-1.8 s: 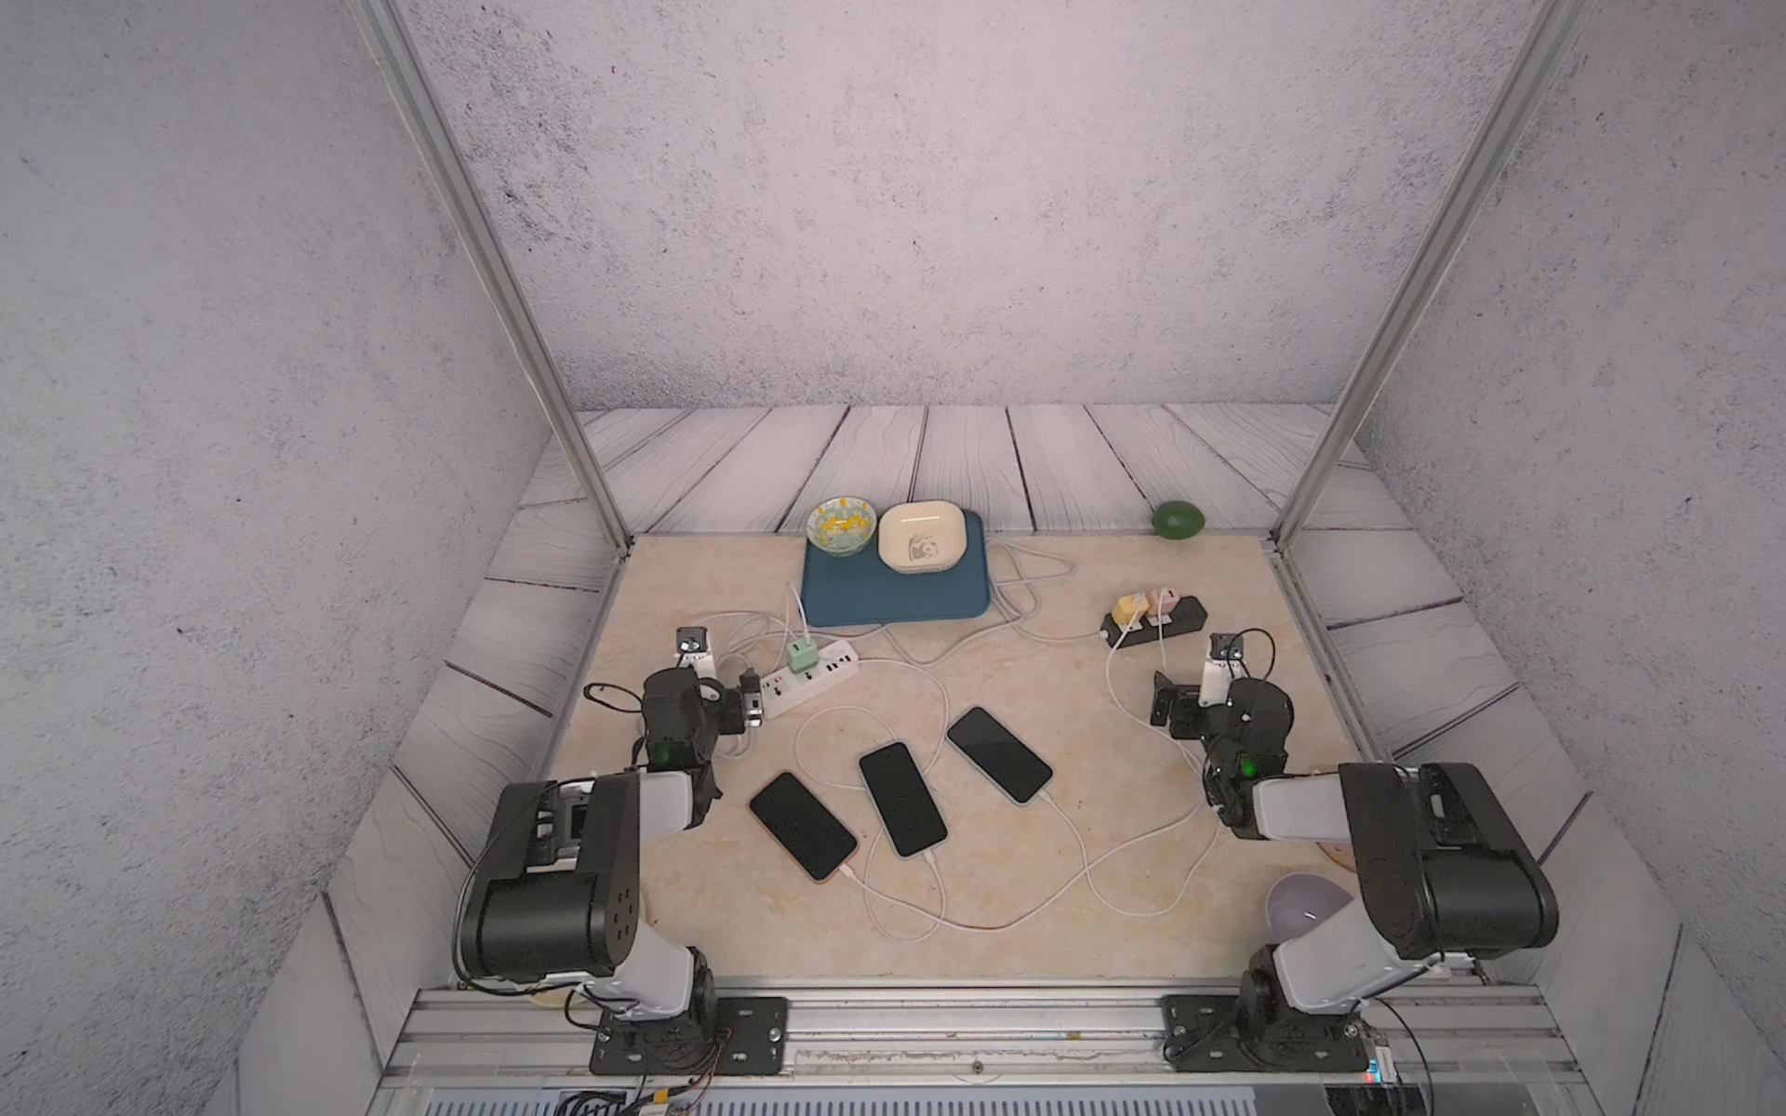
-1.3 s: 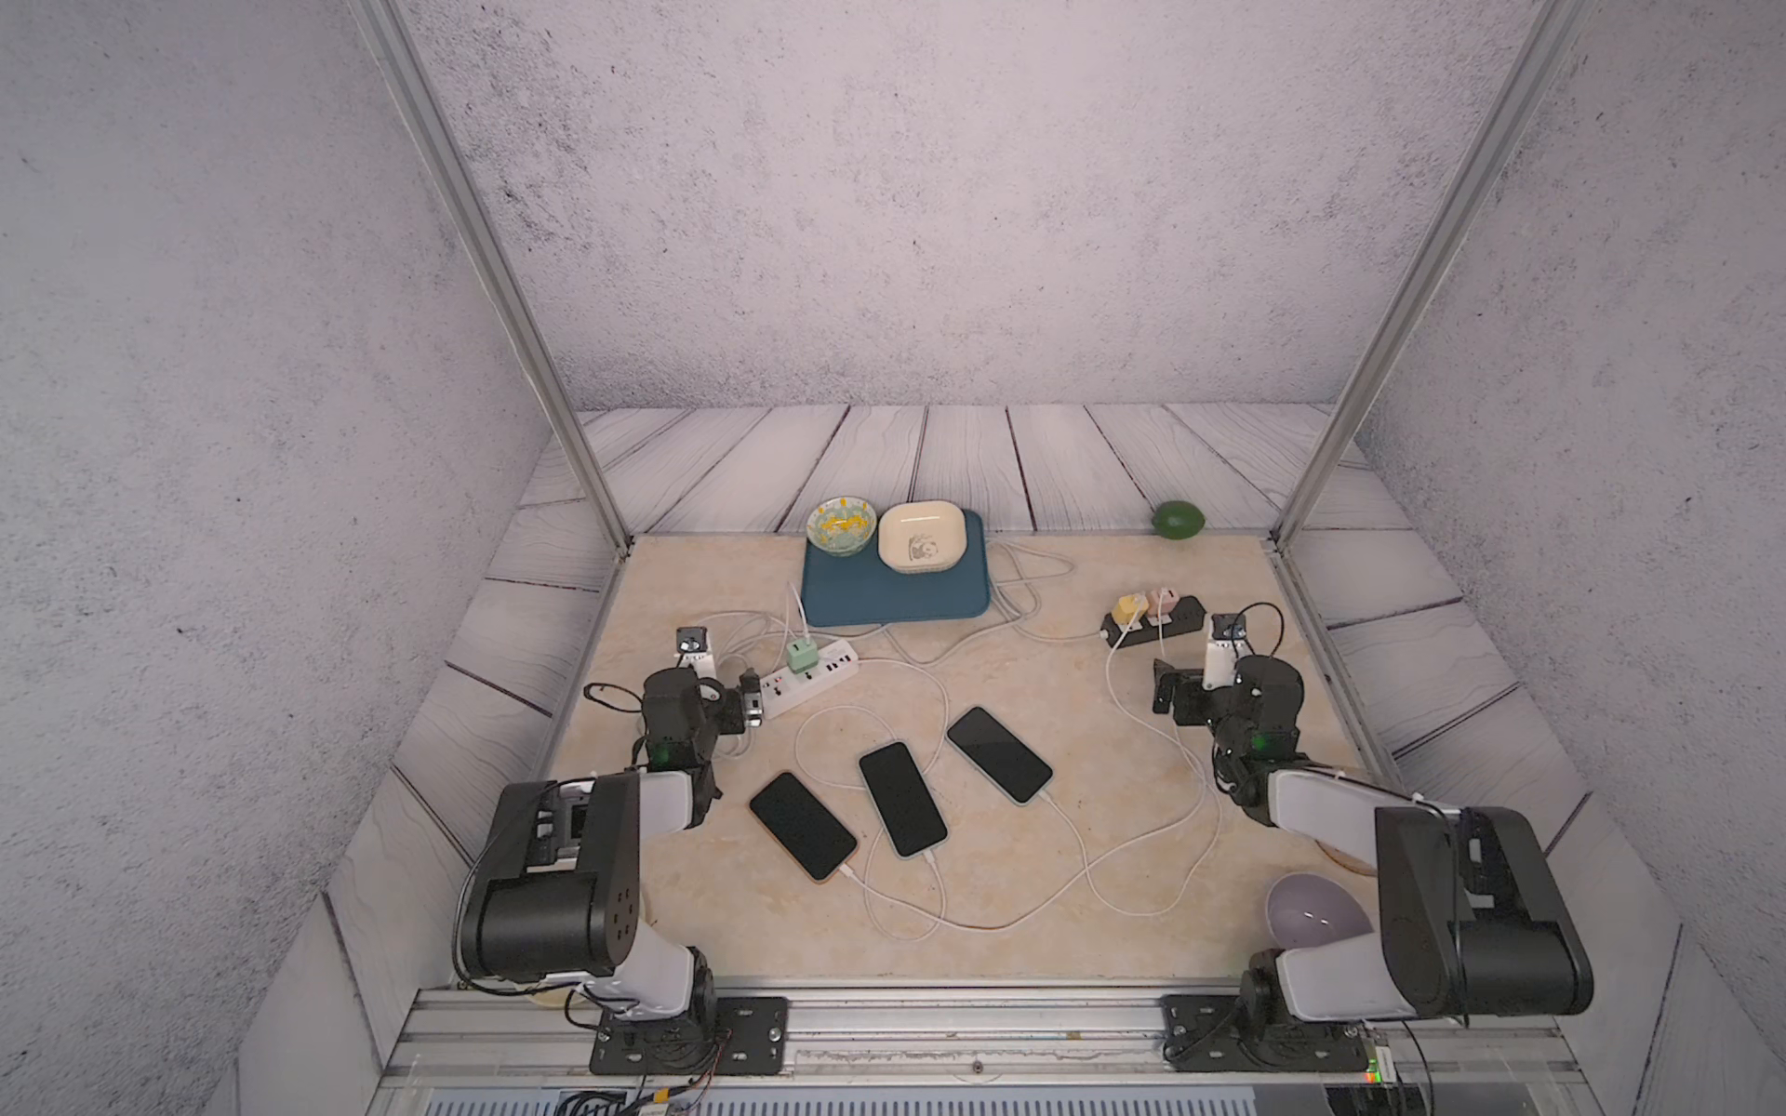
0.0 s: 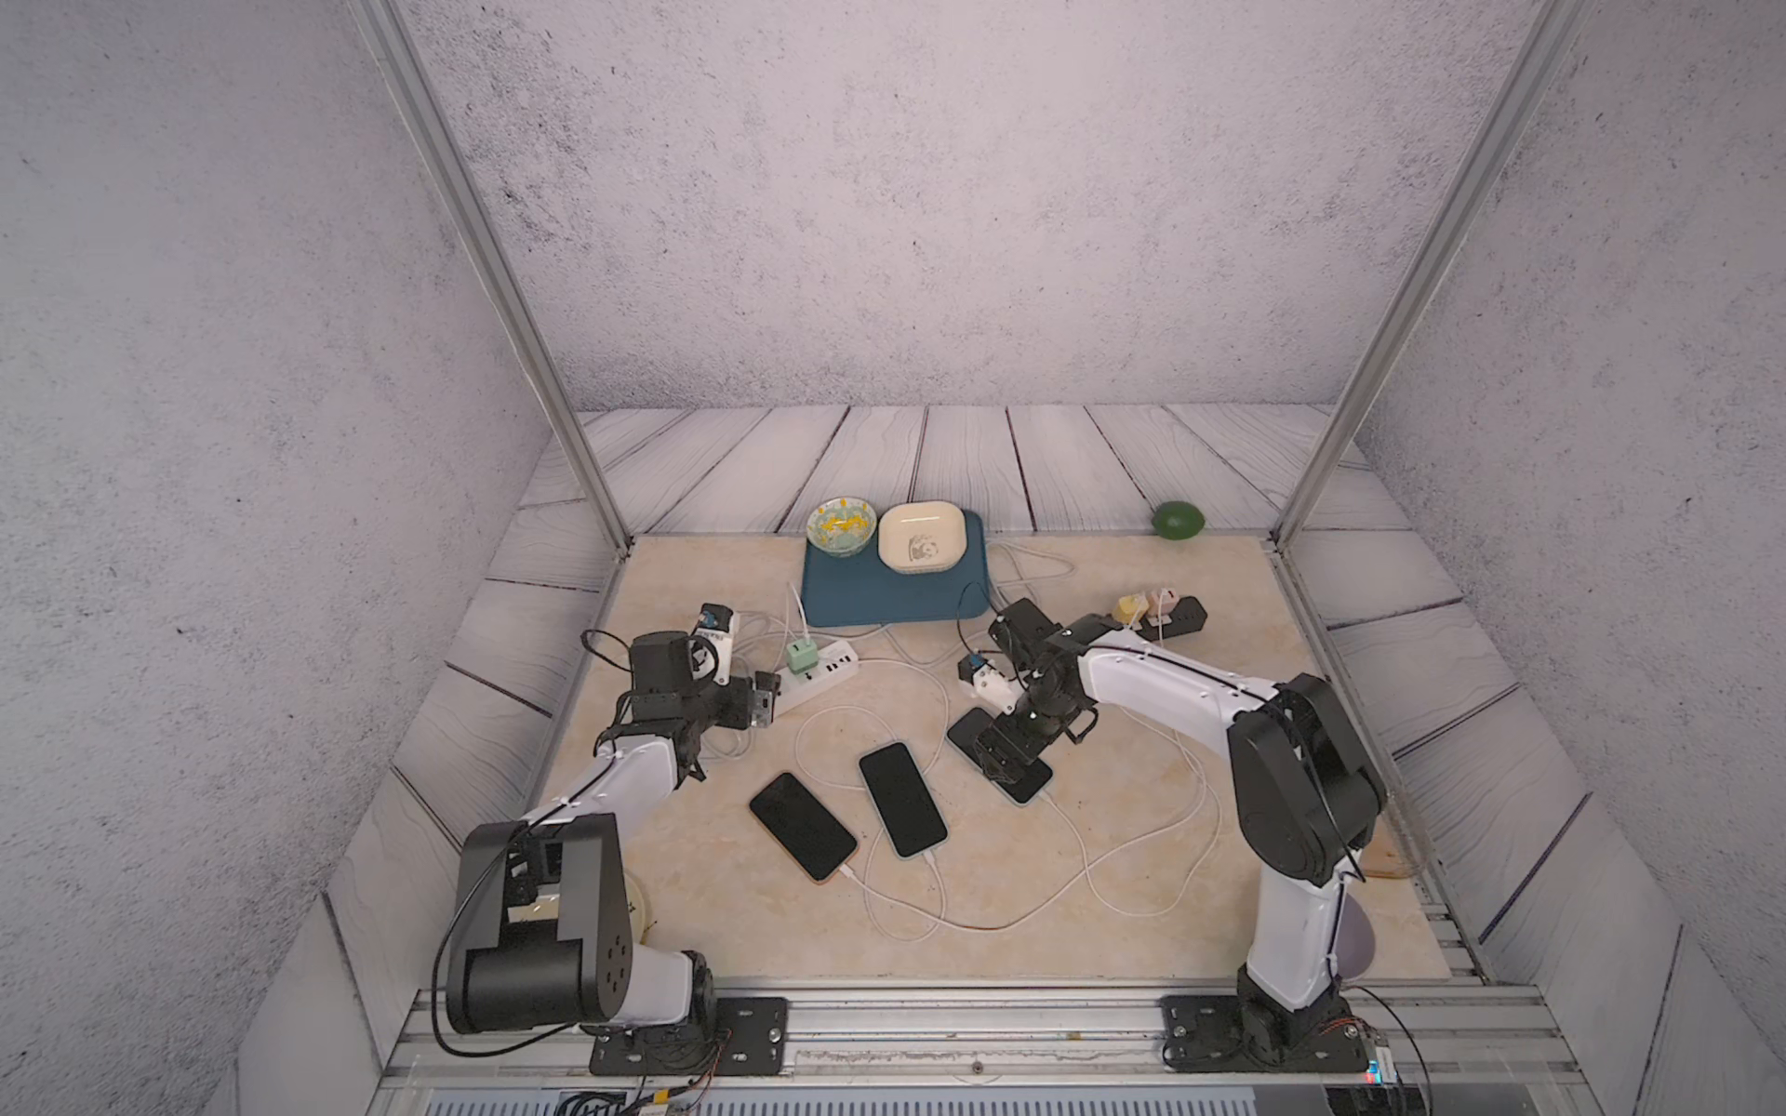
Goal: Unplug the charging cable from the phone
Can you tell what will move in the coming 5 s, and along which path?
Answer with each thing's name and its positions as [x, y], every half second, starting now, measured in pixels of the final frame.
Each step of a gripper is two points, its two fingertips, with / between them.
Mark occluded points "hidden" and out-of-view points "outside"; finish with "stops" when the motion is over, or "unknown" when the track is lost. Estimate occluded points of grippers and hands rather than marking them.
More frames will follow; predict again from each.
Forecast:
black phone with light case: [999, 753] [999, 753] [997, 746] [993, 727] [989, 708] [973, 702] [948, 709] [945, 710] [941, 718] stops
white charging cable: [1172, 812] [1172, 812] [1167, 813] [1155, 816] [1143, 819] [1129, 819] [1113, 815] stops
robot's left gripper: [715, 670]/[778, 679] [714, 673]/[777, 682] [713, 673]/[776, 681] [730, 636]/[790, 647] [800, 622]/[845, 634] [897, 657]/[918, 678] [937, 693]/[947, 723] stops
robot's right gripper: [990, 774]/[1032, 731] [989, 786]/[1029, 741] [995, 786]/[1031, 745] [997, 775]/[1028, 743] [985, 713]/[1020, 704] [965, 722]/[981, 719] [950, 728]/[947, 717] [940, 744]/[935, 729] [935, 758]/[933, 738] [938, 764]/[937, 739] [960, 802]/[968, 769]

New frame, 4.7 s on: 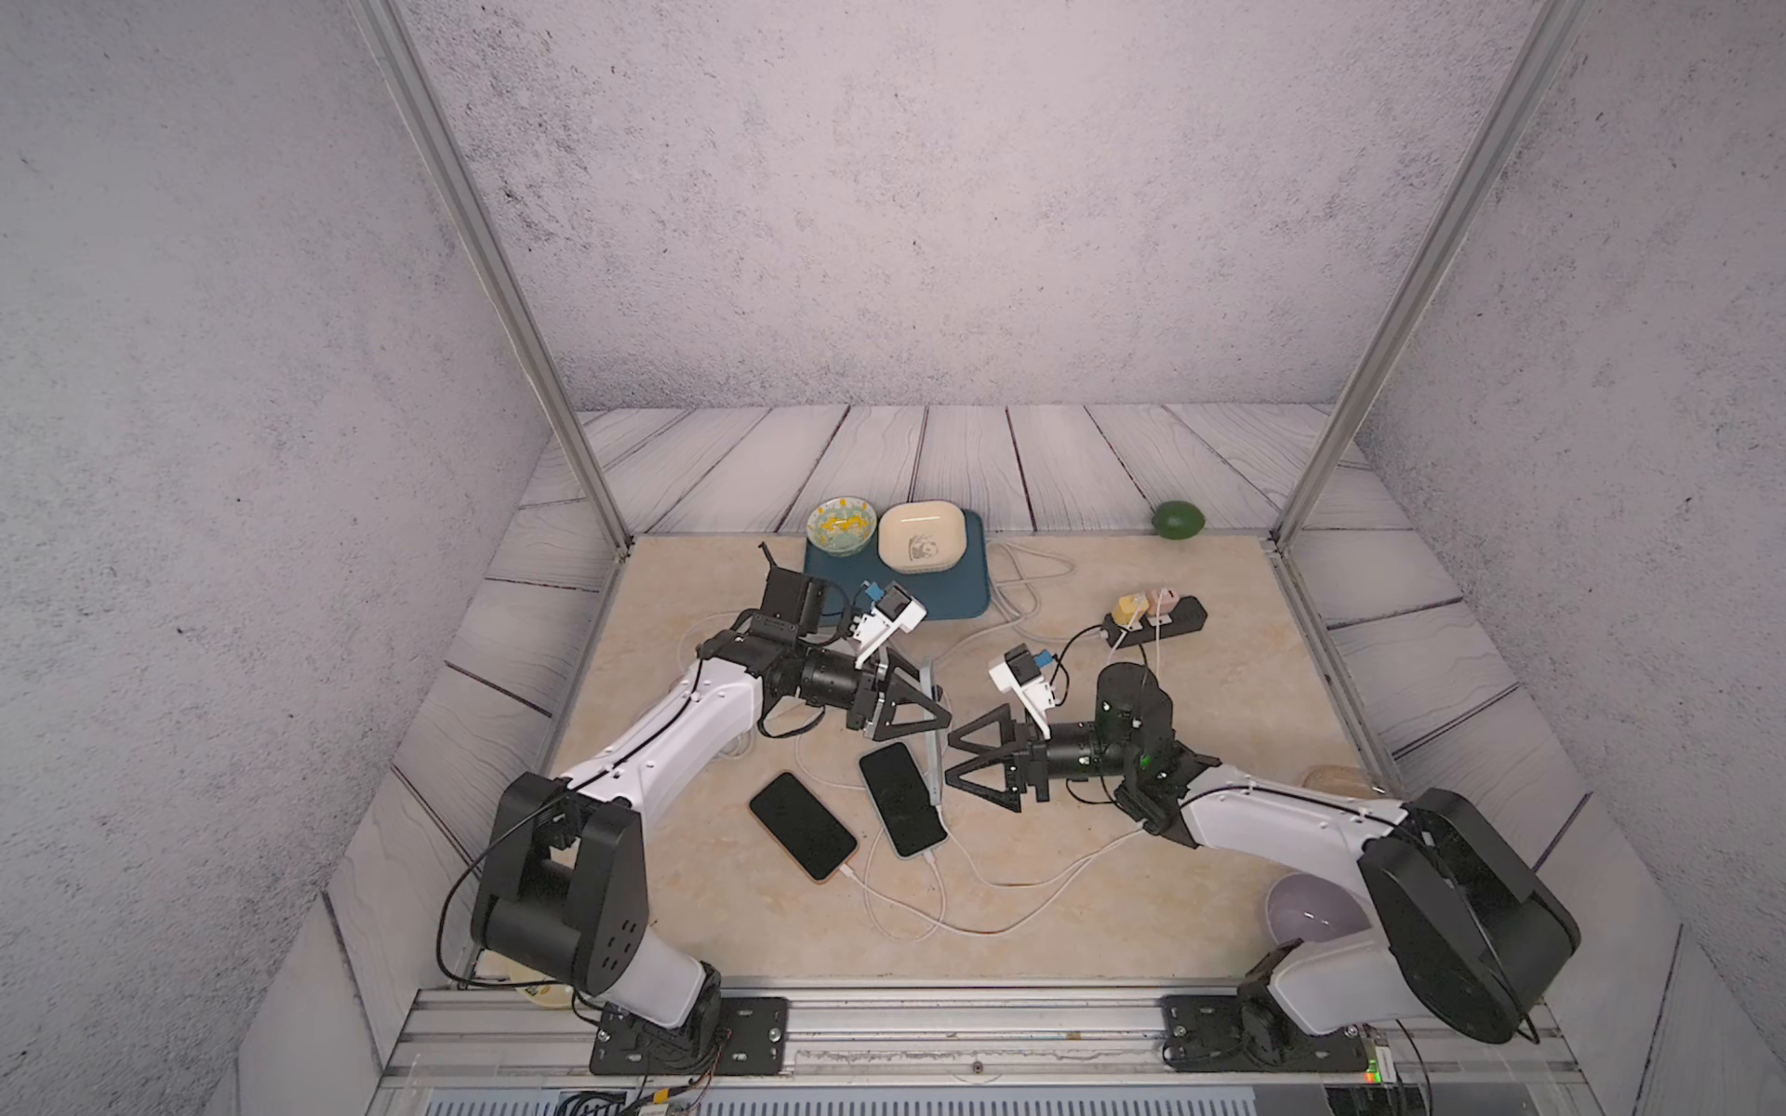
white charging cable: [1105, 820] [1105, 820] [1105, 820] [1105, 820] [1105, 820] [1117, 812] [1138, 799] [1158, 786] stops
robot's right gripper: [946, 777]/[948, 743] [961, 814]/[971, 782] [940, 827]/[948, 802] [932, 822]/[935, 812] [934, 817]/[935, 815] [934, 828]/[935, 826] [955, 794]/[956, 792] [1066, 735]/[1068, 735] [1104, 747]/[1121, 748] [1048, 714]/[1092, 707] [990, 723]/[1018, 698]

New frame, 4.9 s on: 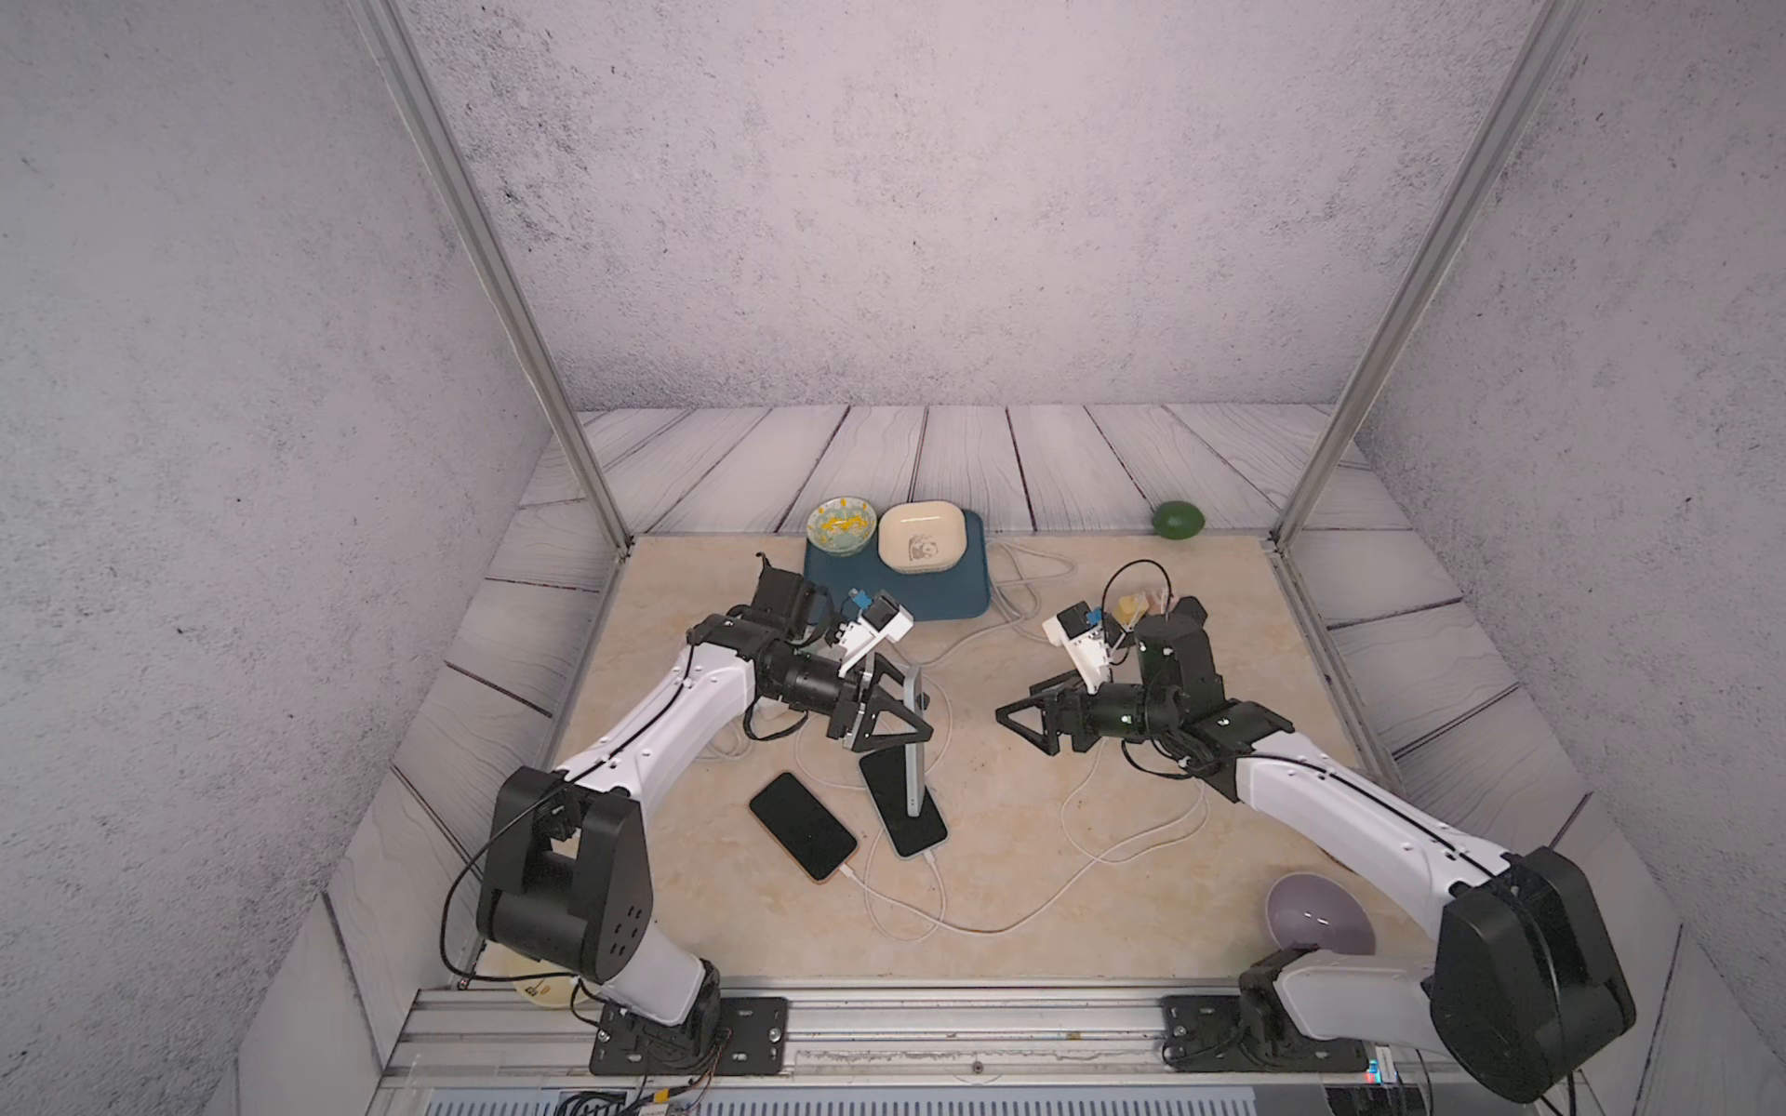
black phone with light case: [912, 742] [912, 742] [912, 742] [912, 742] [923, 739] [950, 730] [977, 721] [1005, 736] [1020, 745] [1035, 754] [1038, 758]
robot's left gripper: [928, 703]/[931, 732] [928, 703]/[931, 732] [929, 704]/[932, 733] [929, 704]/[932, 733] [929, 703]/[931, 734] [916, 694]/[928, 735] [899, 682]/[919, 723] stops
robot's right gripper: [998, 715]/[1030, 694] [947, 762]/[967, 723] [911, 780]/[929, 734] [901, 776]/[917, 736] [902, 773]/[917, 739] [922, 773]/[941, 741] [964, 749]/[1001, 726] [989, 758]/[1033, 735] [1013, 774]/[1056, 750] [1025, 780]/[1068, 756] [1019, 782]/[1072, 751]

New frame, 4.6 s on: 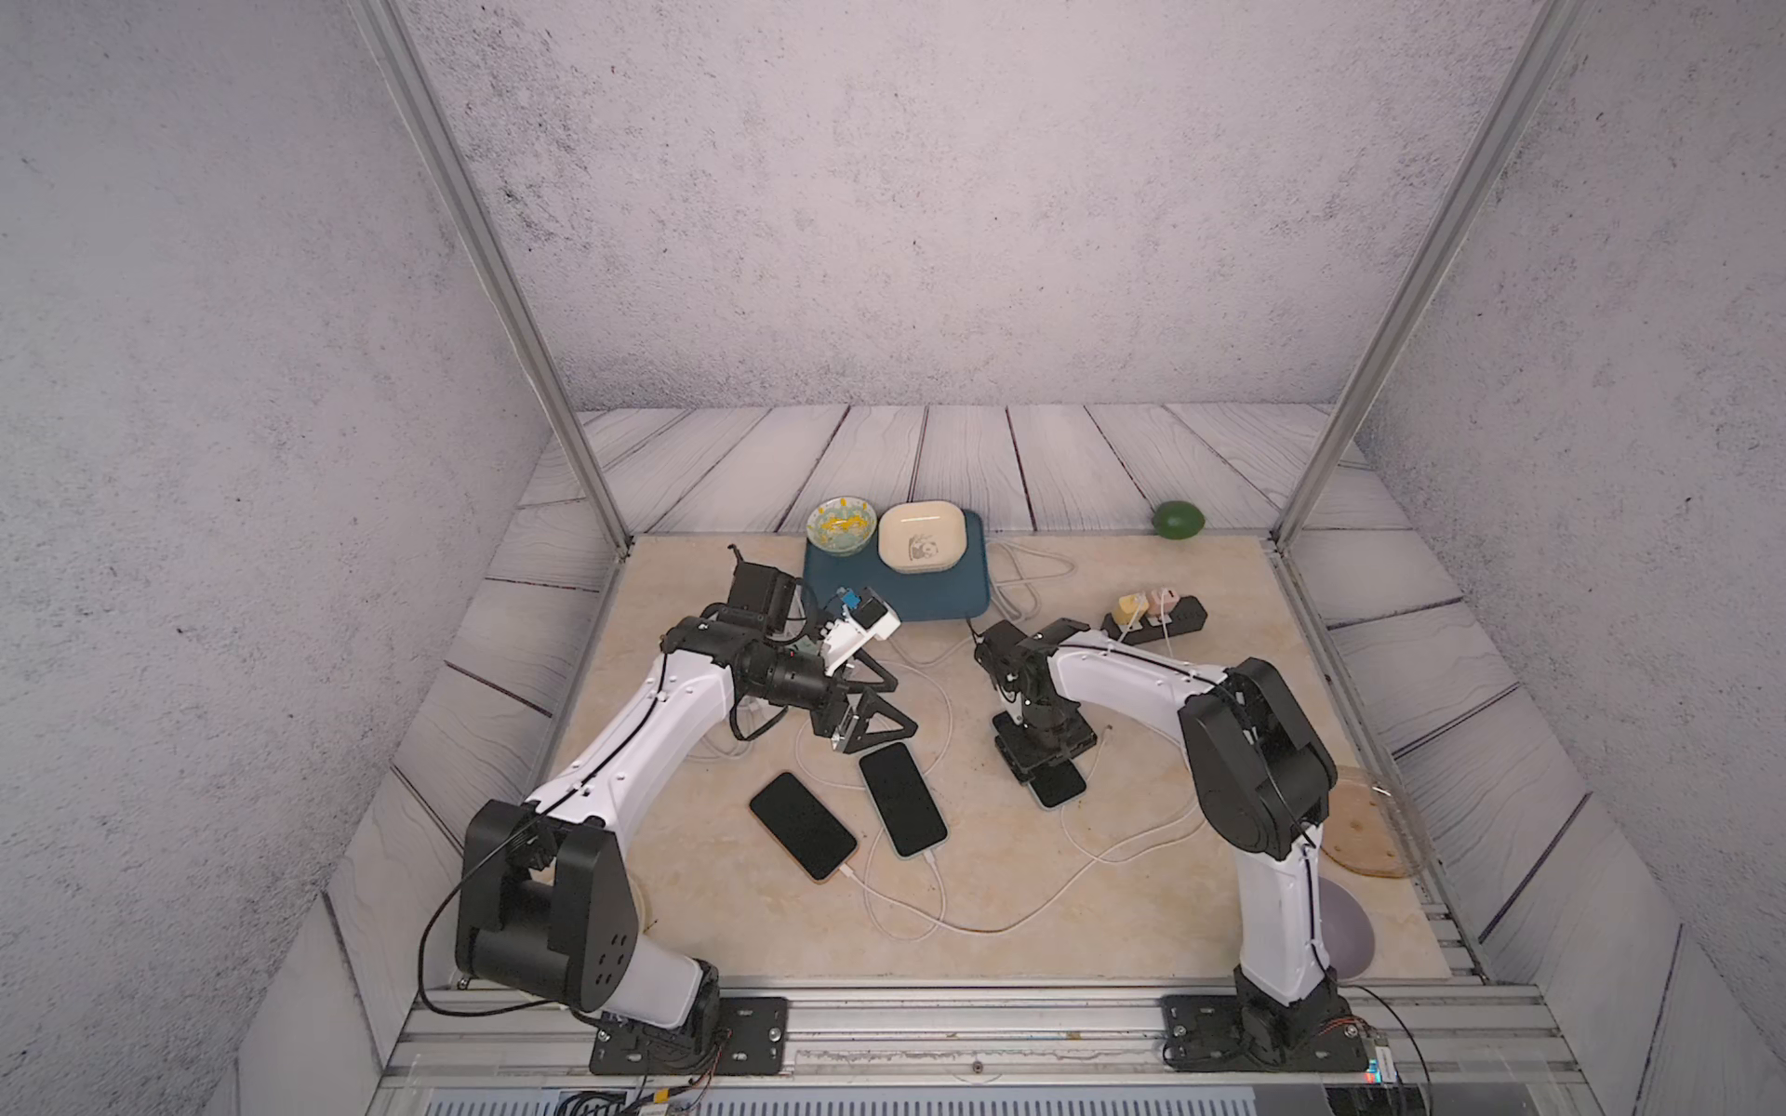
black phone with light case: [901, 798] [901, 798] [901, 798] [901, 798] [901, 798] [901, 798] [901, 799] [903, 800] [916, 785] [942, 742] [938, 733]
robot's left gripper: [896, 686]/[915, 729] [889, 682]/[909, 725] [866, 668]/[889, 708] [851, 660]/[876, 698] [849, 659]/[874, 696] [839, 655]/[867, 692] [829, 658]/[860, 695] [824, 654]/[855, 690] [826, 653]/[855, 690] [833, 653]/[859, 688] [847, 651]/[862, 687]
robot's right gripper: [1025, 780]/[1068, 756] [1017, 778]/[1072, 747] [959, 771]/[1015, 738] [905, 776]/[966, 745] [884, 804]/[943, 768] [873, 800]/[932, 765] [870, 812]/[925, 776] [876, 809]/[920, 780] [892, 789]/[938, 762] [917, 748]/[960, 729] [917, 741]/[946, 719]

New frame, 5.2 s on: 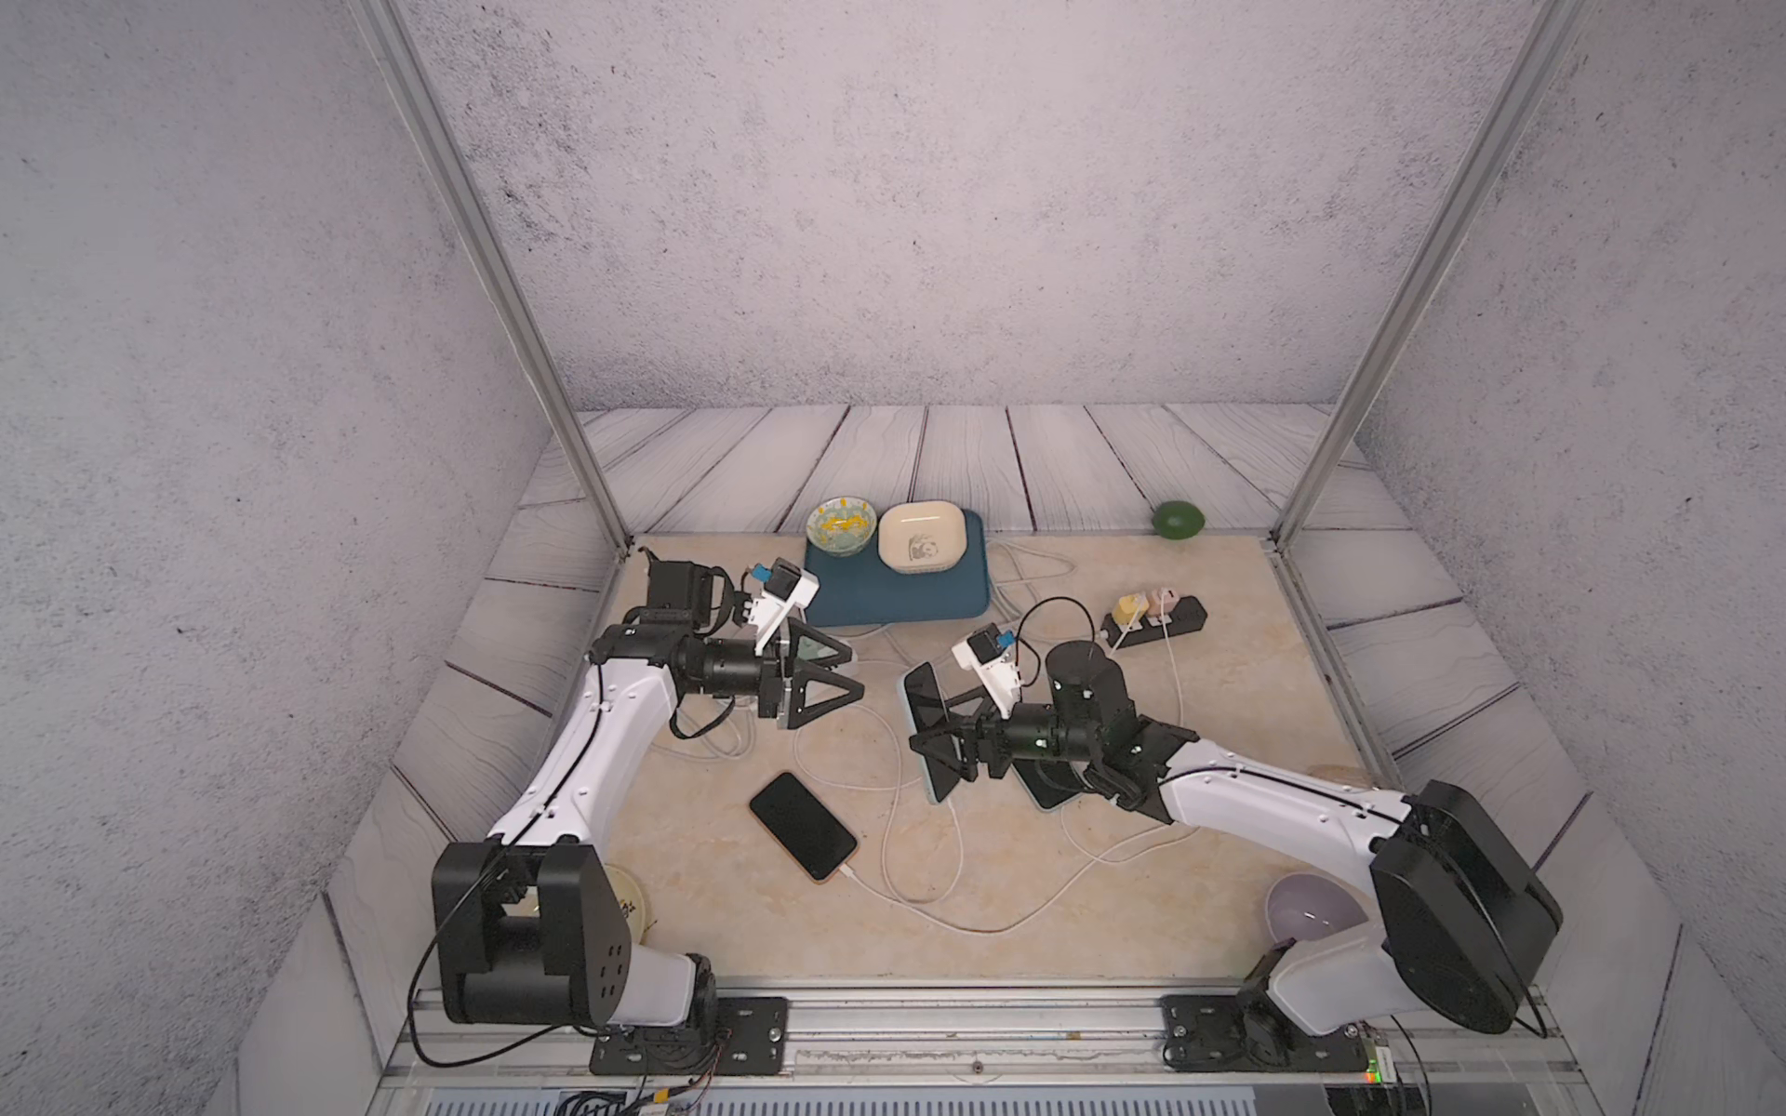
black phone with light case: [932, 731] [915, 725] [907, 733] [899, 740] [890, 748] [887, 745] [885, 753] [874, 734] stops
robot's left gripper: [852, 655]/[864, 691] [876, 666]/[879, 706] [888, 680]/[887, 725] [893, 686]/[891, 730] [894, 688]/[891, 732] [894, 694]/[891, 729] [893, 699]/[891, 733] [881, 683]/[883, 718] stops
robot's right gripper: [913, 739]/[937, 712] [907, 733]/[918, 698] [899, 739]/[904, 704] [888, 756]/[891, 720] [881, 762]/[882, 726] [878, 759]/[880, 723] [880, 765]/[884, 726] [890, 806]/[894, 766] [884, 834]/[888, 804] [881, 833]/[885, 819] [883, 826]/[883, 825]

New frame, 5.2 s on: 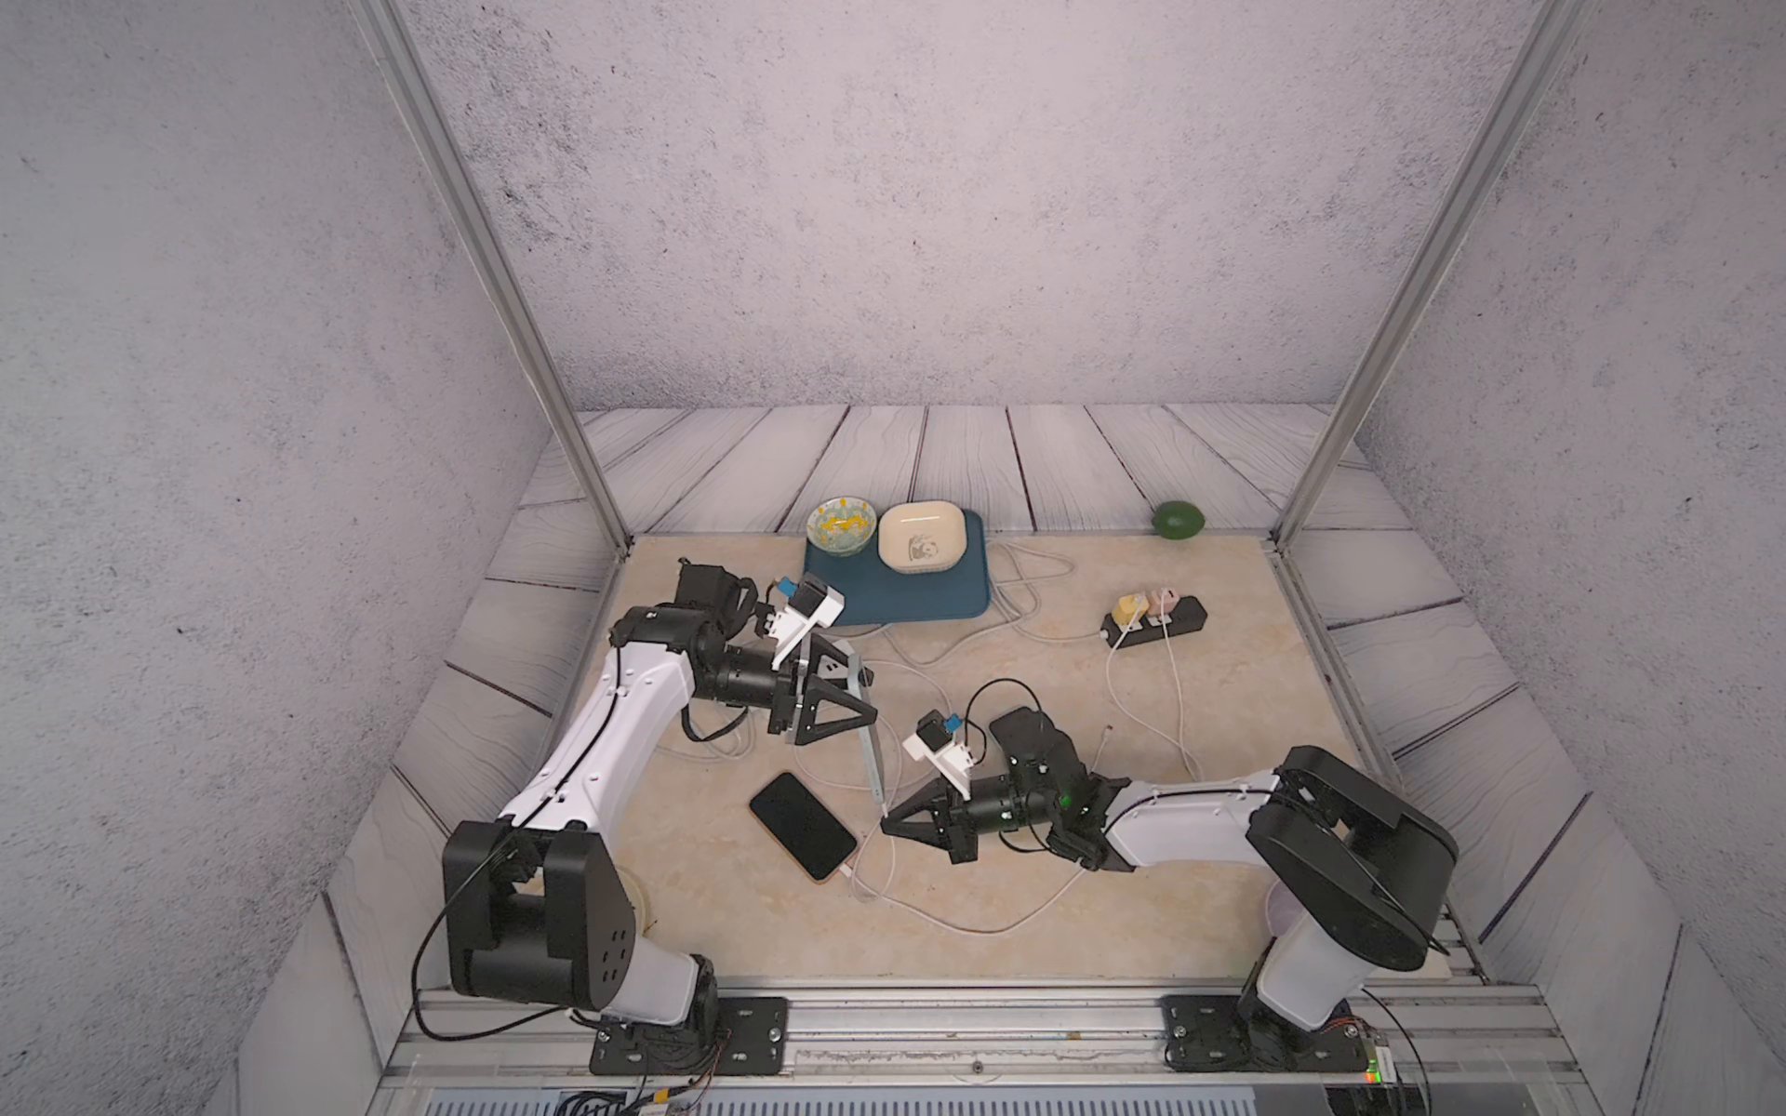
white charging cable: [874, 809] [876, 815] [890, 801] [906, 794] stops
robot's right gripper: [883, 829]/[883, 827] [888, 842]/[888, 841] [932, 791]/[934, 790] [992, 804]/[996, 803] [981, 800]/[1007, 787] [927, 772]/[965, 746] [895, 770]/[924, 725] [878, 786]/[891, 733] [861, 795]/[874, 742] [849, 789]/[865, 737] [849, 782]/[862, 738]

